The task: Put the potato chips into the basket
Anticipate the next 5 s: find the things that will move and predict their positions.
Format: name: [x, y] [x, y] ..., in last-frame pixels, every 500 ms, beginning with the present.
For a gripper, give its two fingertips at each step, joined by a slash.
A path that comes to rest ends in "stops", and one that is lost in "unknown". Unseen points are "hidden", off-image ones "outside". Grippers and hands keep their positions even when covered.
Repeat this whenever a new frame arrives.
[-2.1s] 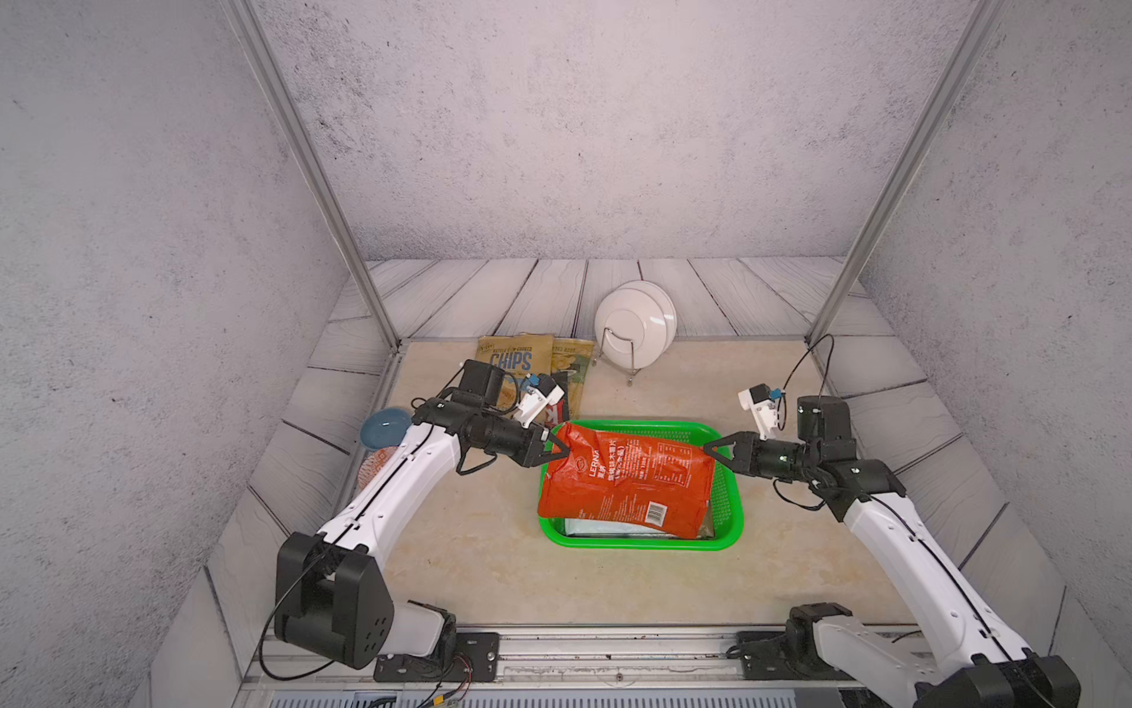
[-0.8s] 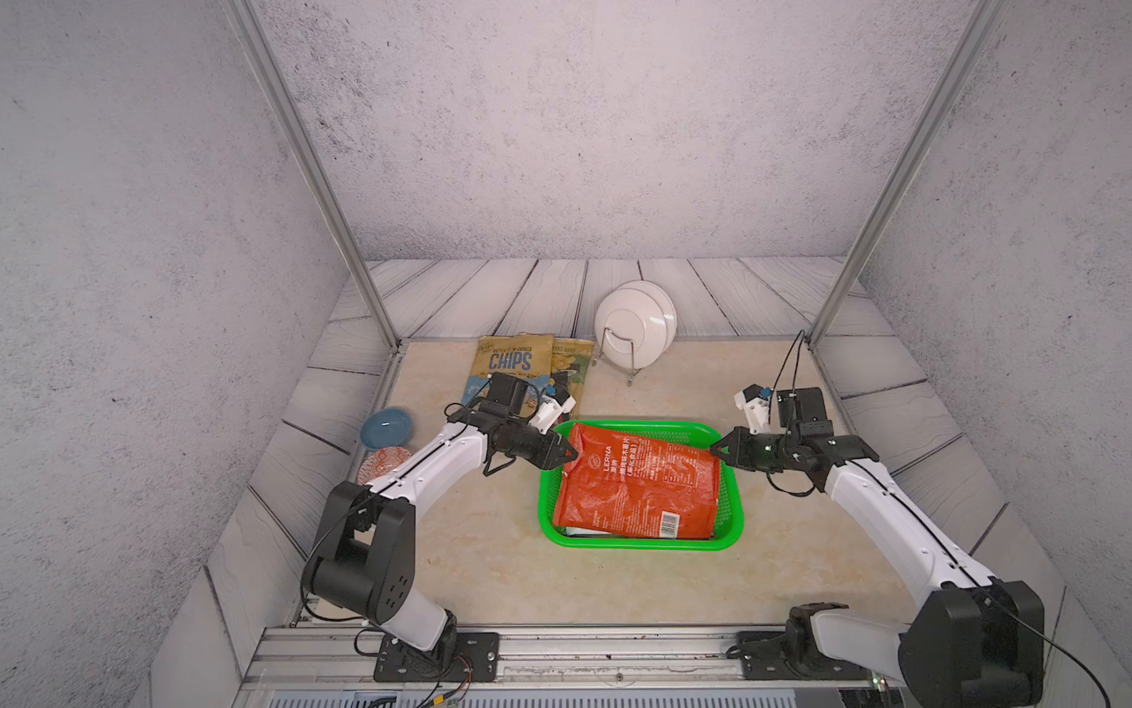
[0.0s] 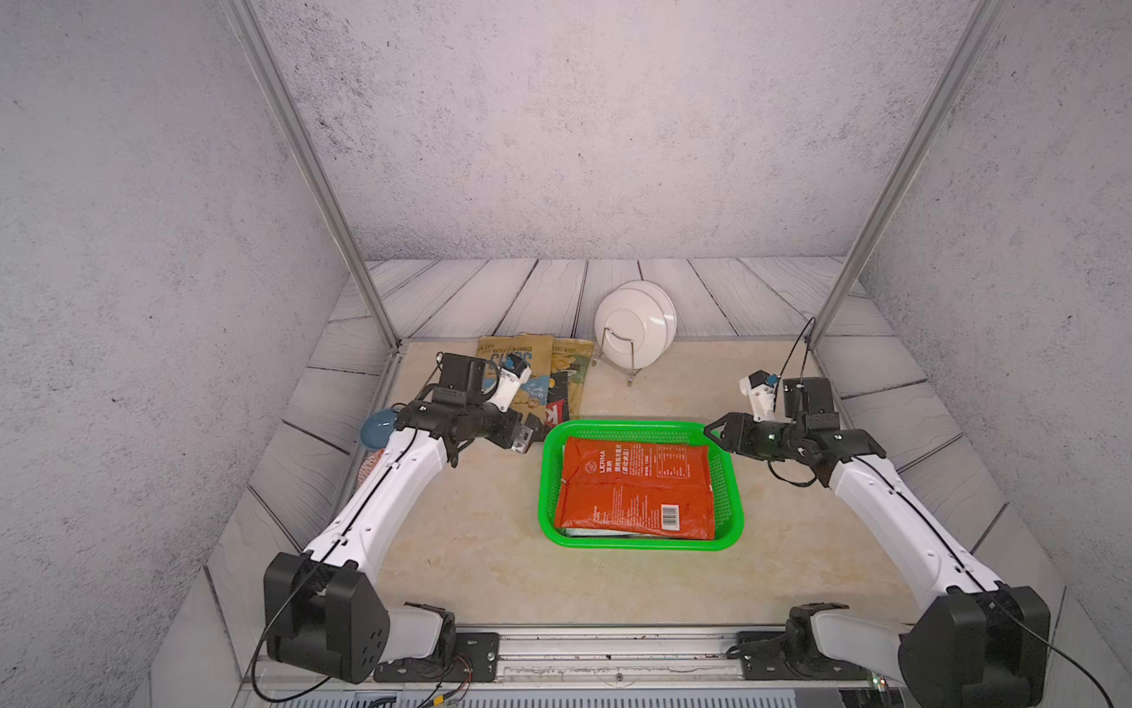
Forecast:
robot's left gripper: [502, 409]/[541, 428] [468, 429]/[498, 420] [483, 434]/[505, 416] [485, 424]/[502, 403] [484, 418]/[498, 400] [489, 412]/[489, 412] [480, 385]/[480, 384] [476, 368]/[476, 368] [487, 368]/[488, 368] [497, 386]/[497, 386] [499, 388]/[500, 388]
robot's right gripper: [704, 431]/[720, 436] [706, 428]/[722, 434] [708, 423]/[724, 428] [709, 422]/[725, 427] [711, 422]/[727, 427] [712, 423]/[728, 428] [713, 422]/[729, 427] [696, 425]/[710, 427] [600, 421]/[617, 419] [525, 402]/[542, 415] [511, 394]/[526, 417]

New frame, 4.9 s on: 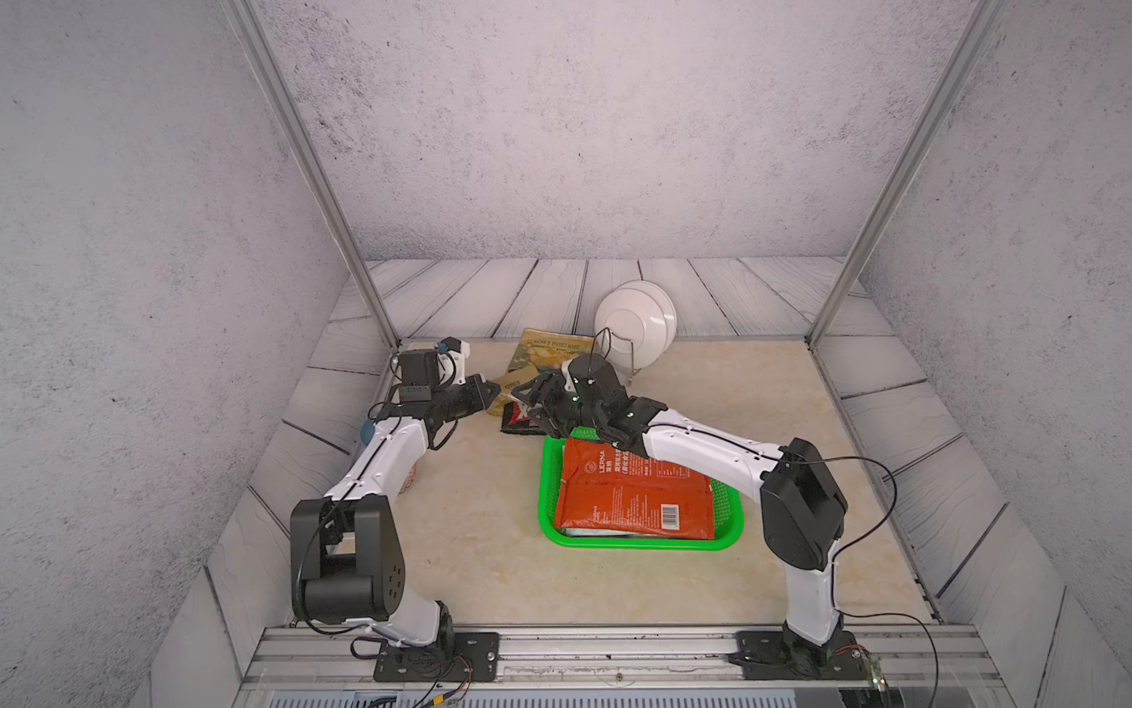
tan and blue chips bag: [522, 382] [522, 383] [524, 384] [521, 387] [515, 393] [508, 402] [520, 405] [548, 402] [568, 413] [580, 434] [580, 450]
robot's left gripper: [498, 387]/[499, 387] [502, 389]/[502, 389] [503, 393]/[504, 393] [494, 402]/[517, 400] [447, 410]/[490, 412] [434, 437]/[476, 434] [436, 441]/[477, 438] [467, 443]/[498, 454] [470, 452]/[499, 453] stops
robot's right gripper: [511, 391]/[526, 413] [510, 393]/[522, 419] [514, 387]/[522, 411] [520, 397]/[521, 398] [516, 387]/[517, 388] [501, 370]/[502, 370] [510, 381]/[511, 381] [546, 371]/[547, 371] [577, 392]/[577, 392] [579, 418]/[579, 418] [575, 439]/[575, 438]

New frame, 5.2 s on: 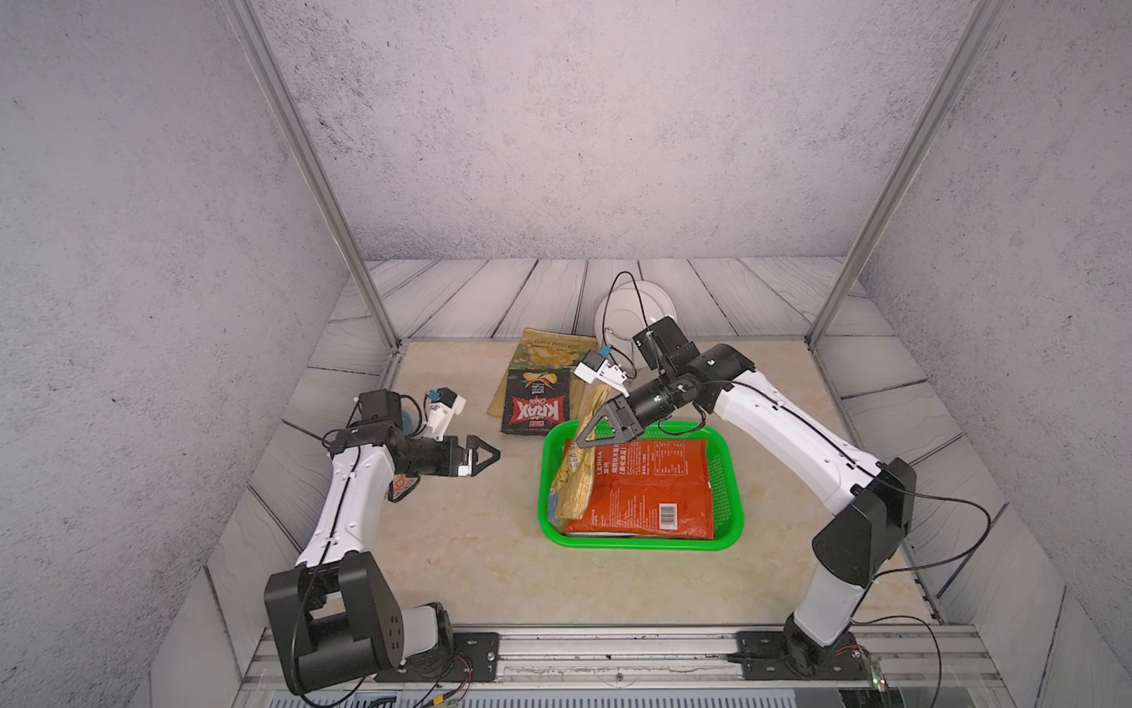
tan and blue chips bag: [582, 457] [604, 471] [625, 480] [633, 483] stops
robot's left gripper: [469, 455]/[499, 455] [469, 455]/[499, 454] [469, 455]/[499, 454] [468, 454]/[498, 454] [466, 454]/[497, 453] [466, 455]/[497, 454] [459, 448]/[492, 448] [480, 420]/[510, 419] [498, 404]/[526, 401] [505, 401]/[531, 395] [509, 400]/[527, 396]
robot's right gripper: [578, 445]/[578, 444] [622, 448]/[623, 447] [674, 456]/[690, 449] [665, 453]/[684, 448] [621, 496]/[636, 492] [619, 518]/[636, 512] [626, 506]/[644, 497] [625, 471]/[644, 462] stops

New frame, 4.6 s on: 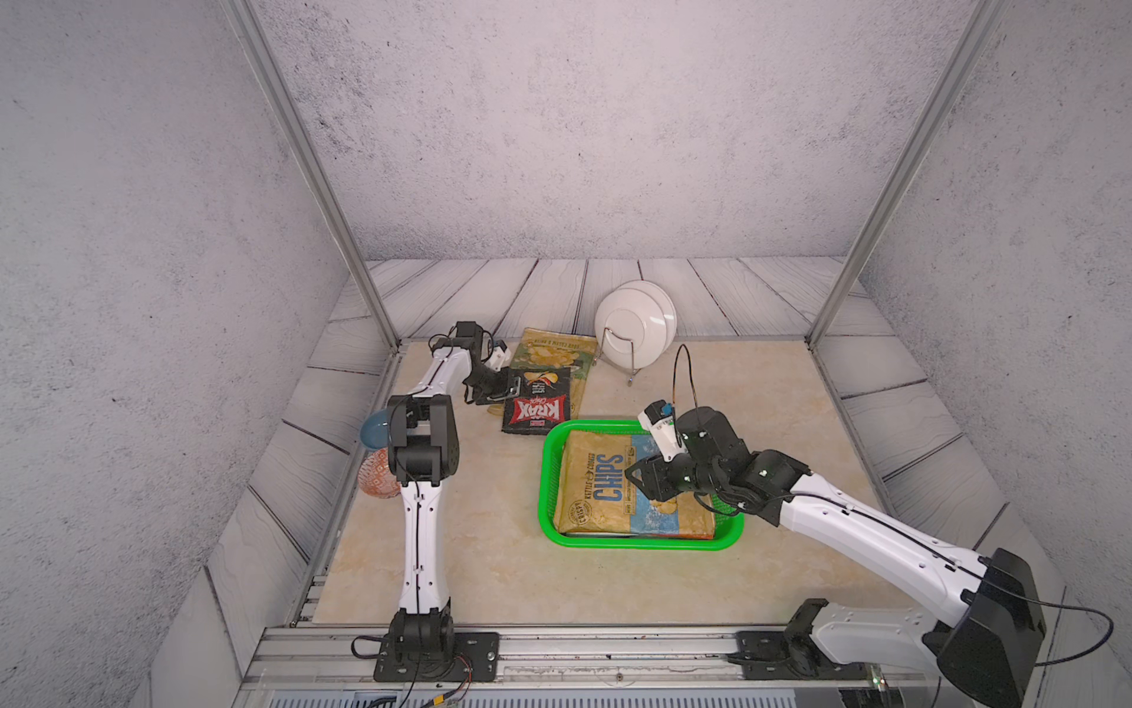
black Krax chips bag: [538, 402] [543, 400] [542, 397] [538, 388] [529, 382] [531, 382] [548, 422] [574, 437] [600, 453] [603, 475] [601, 480]
robot's left gripper: [505, 401]/[531, 395] [511, 400]/[524, 397] [517, 402]/[517, 401] [515, 379]/[515, 379] [509, 371]/[510, 371] [514, 375]/[514, 375] [544, 420]/[545, 421] [563, 426]/[563, 426] [582, 434]/[582, 434] [565, 462]/[573, 463] [534, 444]/[560, 459]
robot's right gripper: [625, 473]/[644, 465] [627, 475]/[645, 467] [627, 476]/[646, 468] [627, 476]/[646, 468] [631, 476]/[651, 469] [652, 466]/[674, 463] [662, 462]/[683, 461] [662, 462]/[684, 461] [665, 461]/[686, 460] [657, 466]/[678, 464] [638, 472]/[657, 470]

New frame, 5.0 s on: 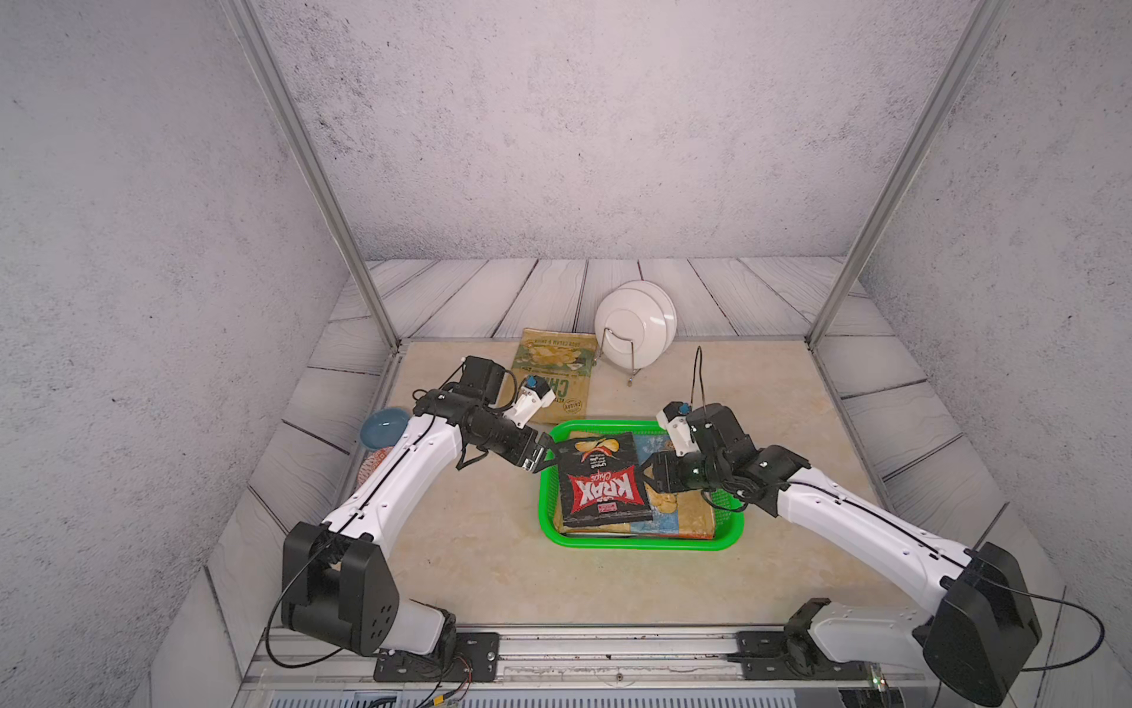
tan and green chips bag: [548, 375] [548, 375] [548, 375] [548, 375] [548, 375] [548, 375] [548, 375] [548, 375] [548, 375] [539, 375] [515, 375]
robot's left gripper: [534, 444]/[560, 459] [546, 453]/[565, 465] [546, 459]/[566, 471] [541, 445]/[563, 459] [489, 390]/[517, 392] [494, 413]/[518, 404] [498, 416]/[521, 398] [509, 407]/[522, 392] [512, 403]/[512, 403] [497, 387]/[498, 386] [481, 360]/[482, 360]
robot's right gripper: [638, 472]/[657, 470] [634, 487]/[653, 486] [624, 507]/[637, 505] [635, 507]/[655, 501] [648, 480]/[670, 474] [646, 479]/[667, 473] [645, 479]/[666, 473] [647, 479]/[668, 474] [649, 478]/[670, 473] [649, 475]/[671, 469] [638, 472]/[657, 464]

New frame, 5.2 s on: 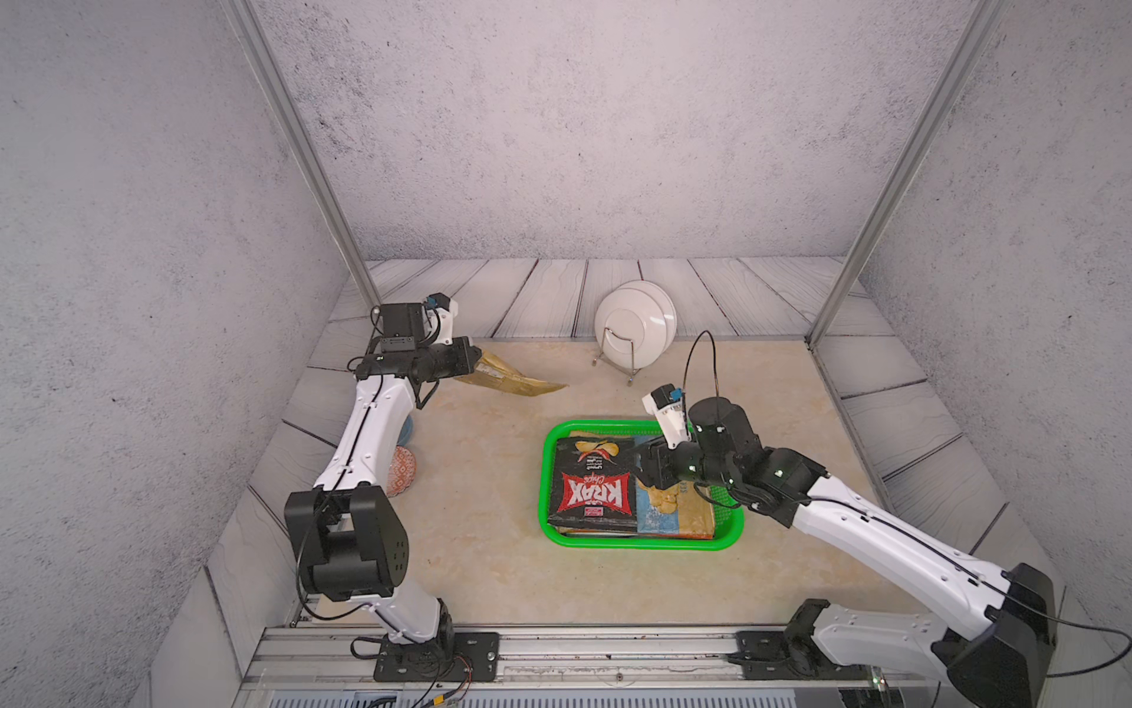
tan and green chips bag: [506, 375] [511, 384] [517, 390] [520, 395] [521, 401] [521, 404] [521, 406] [520, 408] [539, 420] [563, 433] [574, 441]
robot's left gripper: [478, 353]/[478, 352] [479, 370]/[479, 370] [483, 378]/[484, 377] [489, 381]/[490, 381] [490, 385]/[491, 385] [491, 390]/[491, 390] [463, 393]/[501, 396] [427, 406]/[466, 401] [440, 443]/[477, 439] [447, 450]/[481, 445] [449, 452]/[481, 446]
robot's right gripper: [619, 457]/[637, 450] [556, 421]/[572, 430] [524, 402]/[535, 422] [518, 397]/[524, 420] [519, 398]/[523, 420] [525, 406]/[526, 409] [526, 368]/[526, 369] [516, 370]/[517, 371] [523, 380]/[523, 380] [556, 401]/[557, 401] [573, 421]/[573, 420]

